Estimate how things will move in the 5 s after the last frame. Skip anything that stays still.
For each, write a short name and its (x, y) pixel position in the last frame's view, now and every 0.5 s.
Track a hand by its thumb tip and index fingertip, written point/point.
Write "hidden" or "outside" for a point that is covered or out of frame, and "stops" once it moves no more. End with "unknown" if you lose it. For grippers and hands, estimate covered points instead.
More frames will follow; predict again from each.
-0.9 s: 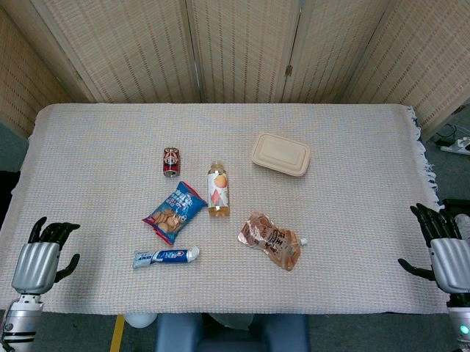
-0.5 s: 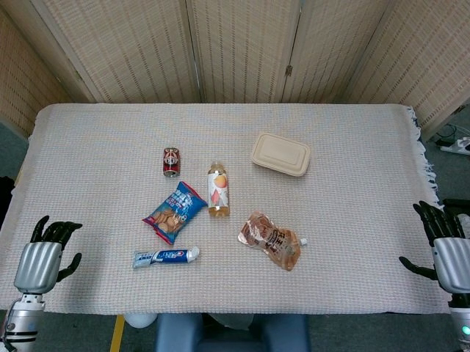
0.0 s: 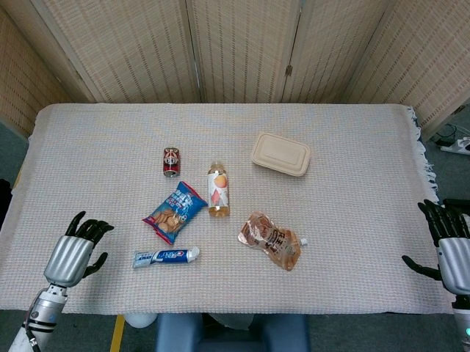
blue toothpaste tube: (165, 257) (165, 257) (165, 257) (163, 257) (162, 257) (162, 258) (161, 260) (164, 255) (175, 248) (191, 247) (197, 247)
left robot hand: (106, 253)/(114, 227) (143, 266)/(156, 242) (153, 268)/(166, 246) (149, 261)/(159, 239) (154, 265)/(165, 246) (157, 265)/(166, 248) (155, 265)/(160, 249) (159, 261)/(159, 249) (172, 255)/(170, 244) (186, 254)/(184, 243) (194, 253)/(191, 242)
right robot hand: (402, 256)/(419, 203) (402, 257)/(418, 204) (402, 257)/(418, 204) (402, 257)/(418, 204) (403, 258)/(419, 205) (403, 259)/(420, 206) (398, 259)/(413, 205) (370, 259)/(373, 207) (305, 268)/(283, 225) (267, 272)/(239, 238) (254, 273)/(226, 242)

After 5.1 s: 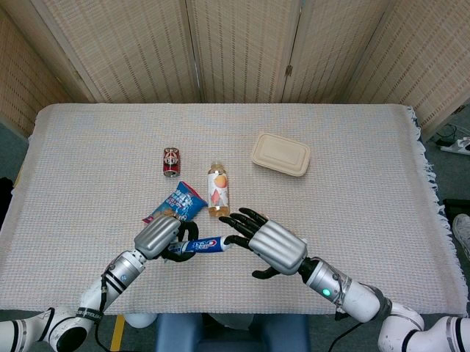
blue toothpaste tube: (198, 246) (199, 247) (201, 245) (207, 245) (214, 243) (216, 241) (211, 238) (210, 238) (209, 238) (199, 240) (186, 246)
left robot hand: (195, 253)/(192, 242) (196, 254)/(193, 243) (197, 253)/(195, 241) (204, 254)/(202, 241) (210, 251)/(208, 238) (212, 249)/(210, 236) (209, 246)/(206, 233) (209, 246)/(206, 233) (209, 246)/(206, 233) (196, 247)/(194, 235) (181, 251)/(185, 237)
right robot hand: (252, 274)/(225, 243) (260, 270)/(235, 239) (259, 270)/(235, 228) (246, 267)/(225, 210) (230, 262)/(210, 205) (221, 256)/(204, 202) (217, 255)/(203, 200) (212, 250)/(200, 195) (216, 249)/(198, 196) (249, 248)/(227, 189) (286, 238)/(269, 178)

